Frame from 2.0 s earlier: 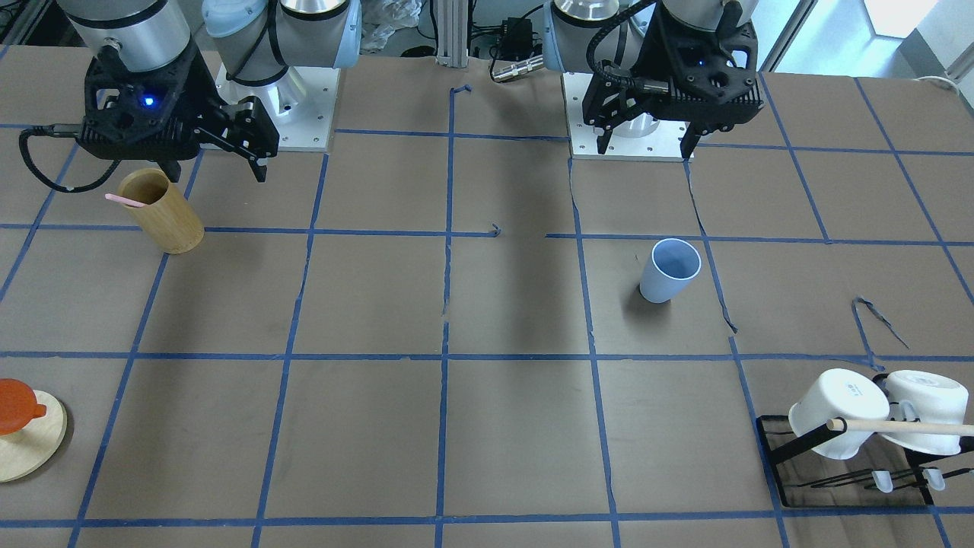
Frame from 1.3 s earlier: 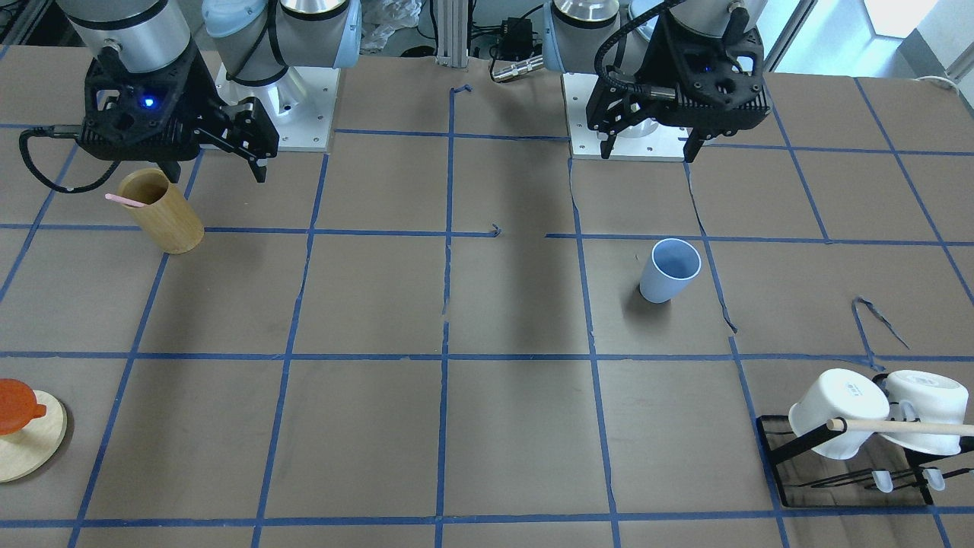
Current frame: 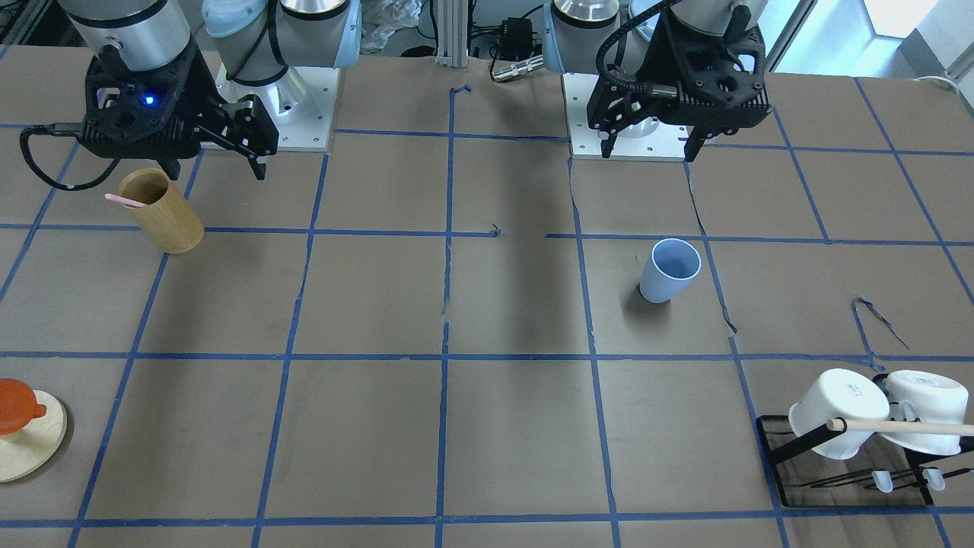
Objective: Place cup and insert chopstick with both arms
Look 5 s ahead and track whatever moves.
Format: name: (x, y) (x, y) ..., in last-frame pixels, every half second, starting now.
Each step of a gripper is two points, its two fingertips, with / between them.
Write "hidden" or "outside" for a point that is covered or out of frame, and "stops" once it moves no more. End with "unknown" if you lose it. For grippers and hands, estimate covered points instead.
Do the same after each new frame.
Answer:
robot's right gripper: (261, 175)/(182, 175) (260, 175)/(182, 175) (259, 178)/(180, 178) (248, 182)/(169, 181) (191, 186)/(114, 196) (123, 193)/(53, 215) (112, 200)/(52, 227) (128, 204)/(74, 230) (133, 212)/(96, 232) (131, 222)/(115, 230) (133, 219)/(112, 231)

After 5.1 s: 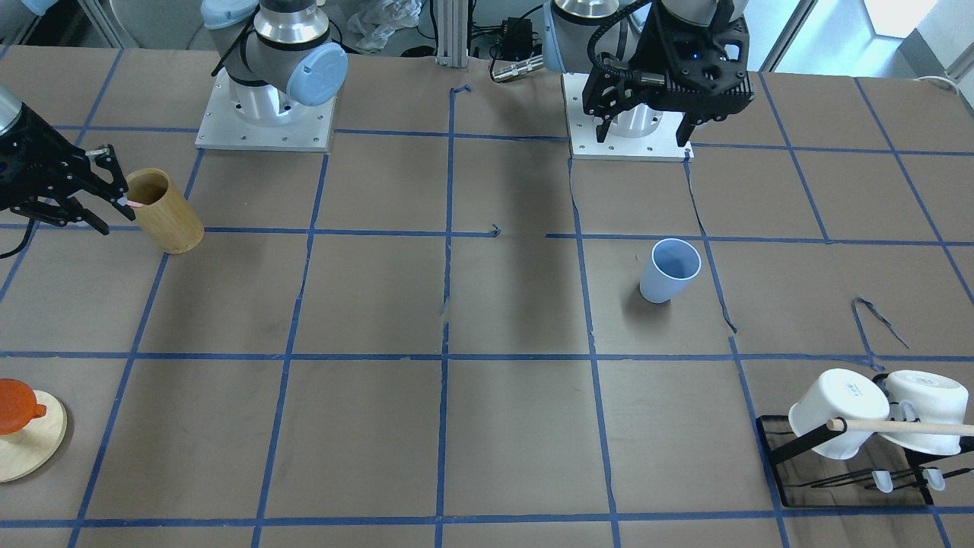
pink chopstick: (146, 210) (146, 210) (146, 210) (145, 210) (143, 210) (140, 210) (129, 209) (122, 210) (127, 216) (132, 221) (161, 228)
robot's left gripper: (676, 141)/(604, 138) (676, 141)/(604, 138) (676, 141)/(604, 138) (676, 142)/(604, 139) (677, 143)/(606, 138) (689, 181)/(626, 174) (688, 239)/(632, 233) (689, 260)/(635, 256) (673, 262)/(637, 259) (657, 265)/(655, 264) (653, 271)/(651, 271)
robot's right gripper: (134, 218)/(110, 231) (141, 207)/(112, 223) (136, 206)/(115, 218) (135, 209)/(119, 217) (127, 211)/(121, 214) (108, 208)/(102, 210) (92, 209)/(86, 212) (72, 195)/(66, 198) (48, 175)/(41, 179) (68, 203)/(61, 205) (136, 231)/(129, 234)

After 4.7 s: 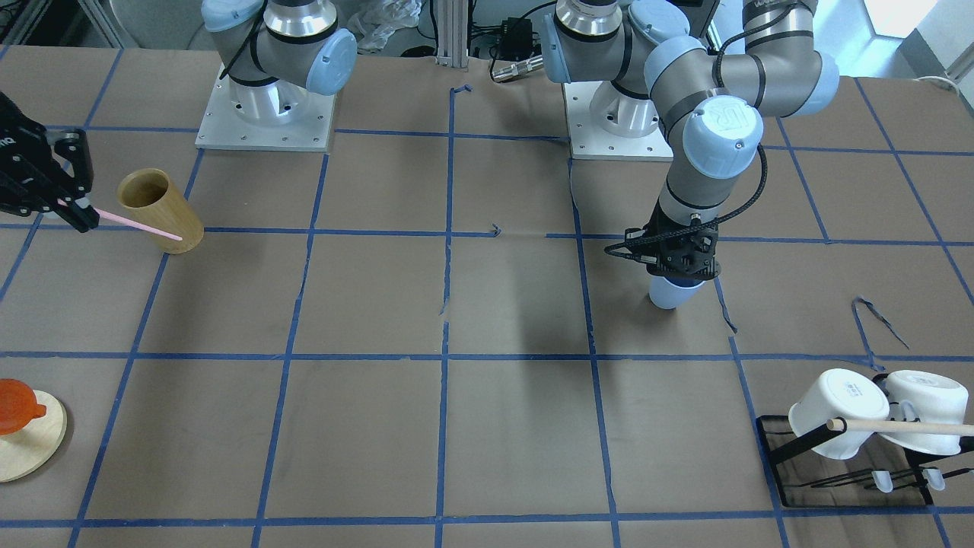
light blue cup: (674, 277) (660, 286) (591, 307) (517, 330) (462, 361) (449, 367) (437, 372) stops
pink chopstick: (134, 224) (182, 231) (197, 236) (209, 241) (210, 241) (210, 241) (210, 241) (242, 243) (301, 248) (360, 253) (388, 273)
robot's left gripper: (658, 267)/(656, 267) (644, 273)/(641, 273) (578, 291)/(575, 291) (494, 322)/(491, 322) (438, 356)/(435, 357) (425, 365)/(421, 365) (448, 360)/(394, 366) (466, 324)/(399, 326) (525, 233)/(452, 227) (565, 154)/(493, 149) (614, 143)/(543, 138)
robot's right gripper: (97, 224)/(90, 227) (156, 233)/(149, 236) (191, 242)/(183, 244) (196, 245)/(189, 248) (198, 246)/(191, 248) (198, 245)/(191, 248) (198, 245)/(191, 248) (195, 242)/(188, 245) (267, 244)/(259, 248) (360, 234)/(352, 238) (397, 263)/(389, 267)

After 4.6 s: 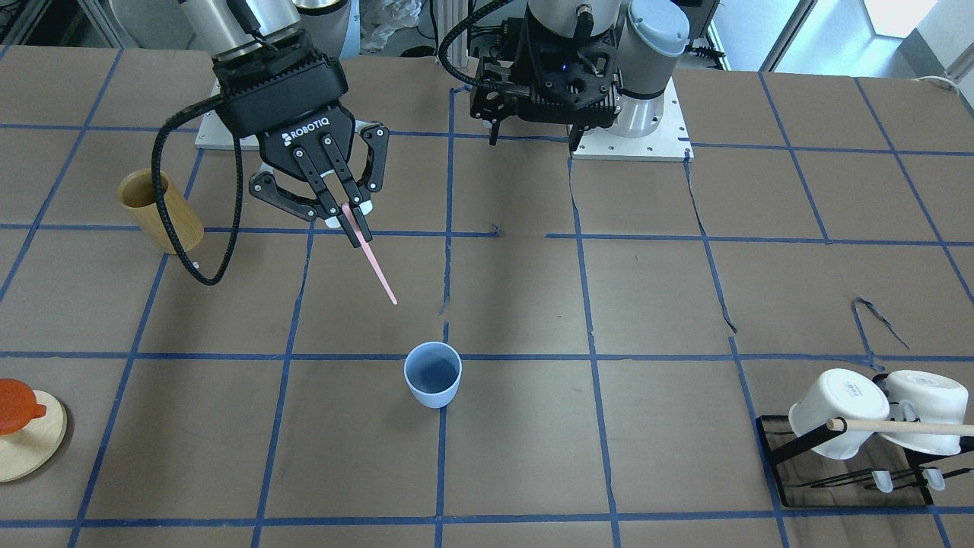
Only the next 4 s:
pink chopstick: (370, 254) (391, 276) (412, 298) (416, 321) (405, 346) (402, 353) stops
robot's left gripper: (569, 147)/(498, 142) (629, 145)/(557, 140) (668, 149)/(596, 144) (663, 141)/(594, 135) stops
robot's right gripper: (366, 237)/(358, 241) (402, 267)/(395, 270) (420, 293)/(414, 296) (423, 305)/(416, 309) (423, 307)/(405, 316) (430, 289)/(360, 314) (356, 250)/(277, 265) (271, 194)/(195, 200) (264, 177)/(188, 180)

